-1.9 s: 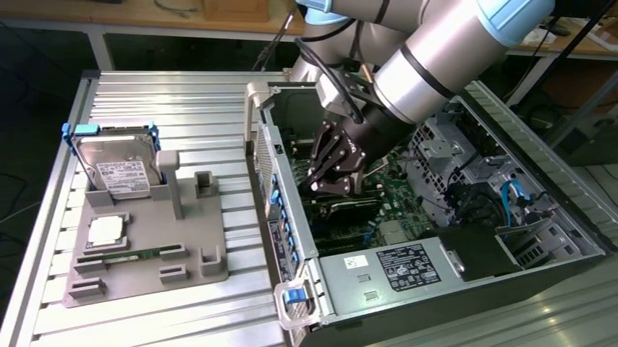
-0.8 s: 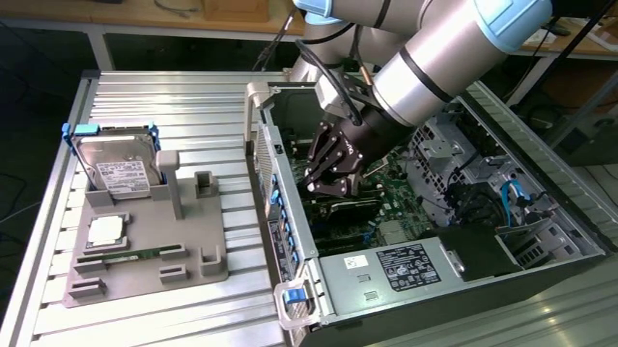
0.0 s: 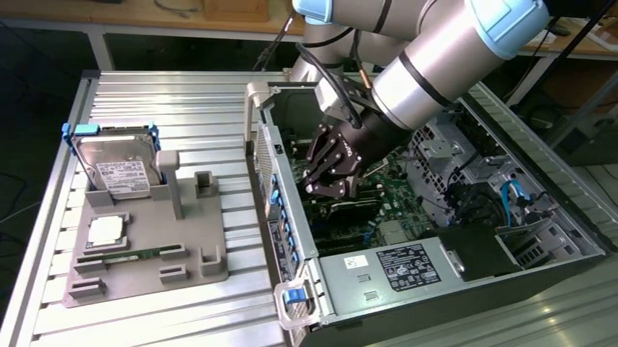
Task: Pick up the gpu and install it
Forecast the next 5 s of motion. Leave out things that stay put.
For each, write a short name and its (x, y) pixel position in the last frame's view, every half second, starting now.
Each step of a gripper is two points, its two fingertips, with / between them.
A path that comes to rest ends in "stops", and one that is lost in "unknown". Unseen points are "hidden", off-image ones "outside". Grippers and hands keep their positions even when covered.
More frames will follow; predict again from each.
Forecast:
gripper: (298, 194)/(299, 195) (298, 195)/(298, 195) (298, 195)/(298, 195) (298, 196)/(298, 197) (298, 196)/(298, 196) (301, 192)/(301, 192) (300, 187)/(300, 188) (299, 185)/(299, 185) stops

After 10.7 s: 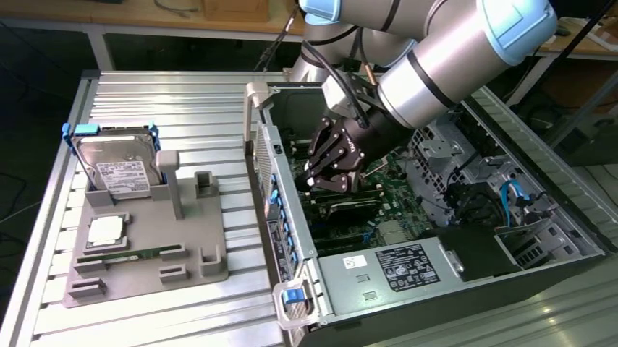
gripper: (299, 186)/(299, 186) (299, 188)/(299, 189) (299, 192)/(299, 192) (299, 192)/(299, 192) (298, 194)/(299, 195) (298, 196)/(298, 196) (298, 196)/(298, 196) (298, 197)/(298, 198) (298, 199)/(298, 199) (301, 198)/(302, 198) (305, 198)/(306, 198)

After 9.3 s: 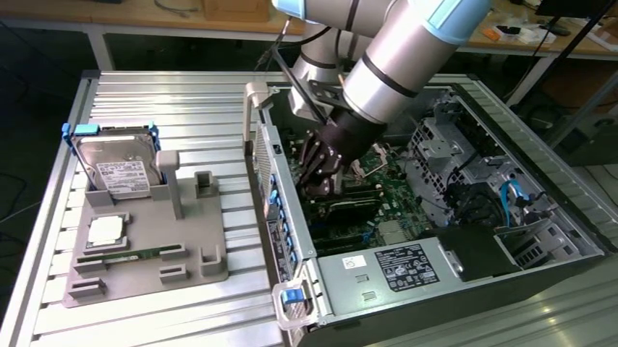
gripper: (295, 198)/(295, 198) (294, 196)/(294, 197) (296, 197)/(296, 197) (306, 196)/(306, 196) (305, 194)/(306, 195) (306, 194)/(306, 194) (308, 192)/(308, 193) (309, 190)/(309, 191) (309, 188)/(309, 188) (307, 187)/(307, 187) (301, 189)/(301, 190)

